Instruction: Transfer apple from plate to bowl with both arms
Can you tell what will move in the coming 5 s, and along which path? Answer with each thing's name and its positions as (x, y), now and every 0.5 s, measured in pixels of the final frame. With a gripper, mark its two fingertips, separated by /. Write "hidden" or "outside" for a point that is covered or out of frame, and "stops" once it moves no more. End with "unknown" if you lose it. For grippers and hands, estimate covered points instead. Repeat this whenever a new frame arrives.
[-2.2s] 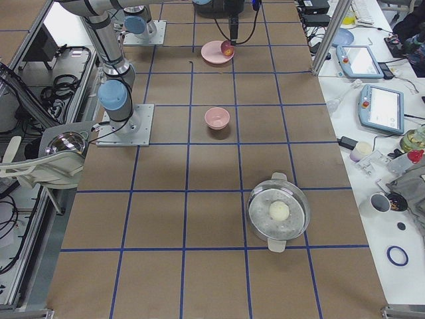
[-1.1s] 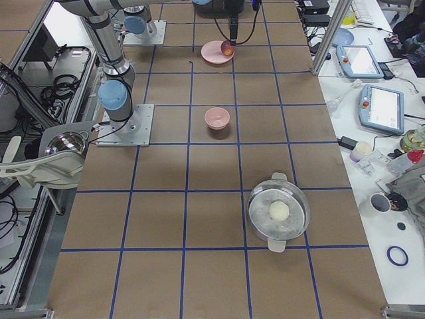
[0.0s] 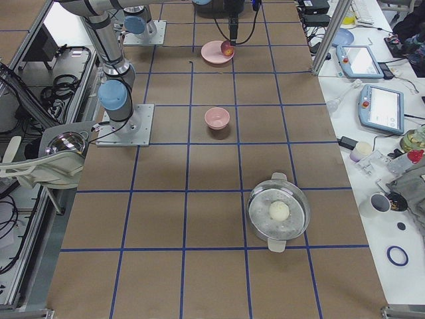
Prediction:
red apple: (227, 49) (227, 49) (227, 49) (227, 49) (227, 49) (227, 49) (227, 49) (227, 49) (229, 43) (230, 37) (230, 30)
pink bowl: (217, 118) (217, 118) (217, 118) (217, 118) (217, 118) (217, 118) (217, 118) (217, 118) (219, 117) (221, 114) (224, 87)
robot's left gripper: outside outside outside/(233, 1) (226, 20)/(231, 27) (224, 34)/(230, 42) (223, 42)/(228, 50) (223, 47)/(227, 54) (223, 48)/(227, 54) (225, 44)/(228, 49) (228, 34)/(230, 40) (227, 30)/(228, 36)
robot's right gripper: (232, 32)/(233, 45) (232, 32)/(232, 45) (232, 32)/(232, 45) (232, 33)/(233, 46) (233, 49)/(233, 63) (227, 88)/(227, 103) (220, 112)/(220, 126) (218, 124)/(218, 128) (218, 126)/(218, 127) (224, 119)/(224, 119) (223, 95)/(223, 96)

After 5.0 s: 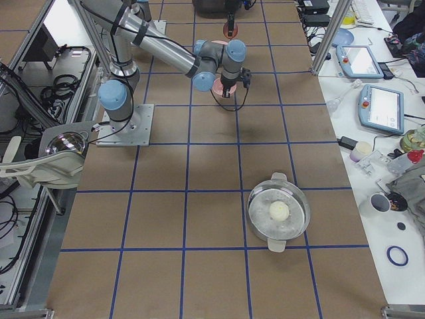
red apple: (230, 30) (227, 40) (223, 49) (219, 59) (218, 69) (218, 79) stops
robot's left gripper: (227, 30)/(228, 36) (225, 33)/(226, 39) (223, 41)/(224, 48) (221, 59)/(223, 66) (218, 71)/(219, 78) (215, 75)/(217, 82) (217, 72)/(219, 81) (222, 62)/(224, 70) (228, 34)/(229, 43) (228, 3)/(231, 10) outside
robot's right gripper: (223, 95)/(223, 96) (218, 90)/(218, 91) (223, 84)/(223, 94) (227, 82)/(226, 96) (225, 56)/(223, 70) (224, 44)/(223, 58) (225, 36)/(226, 49) (228, 35)/(229, 48) (233, 35)/(232, 47) stops

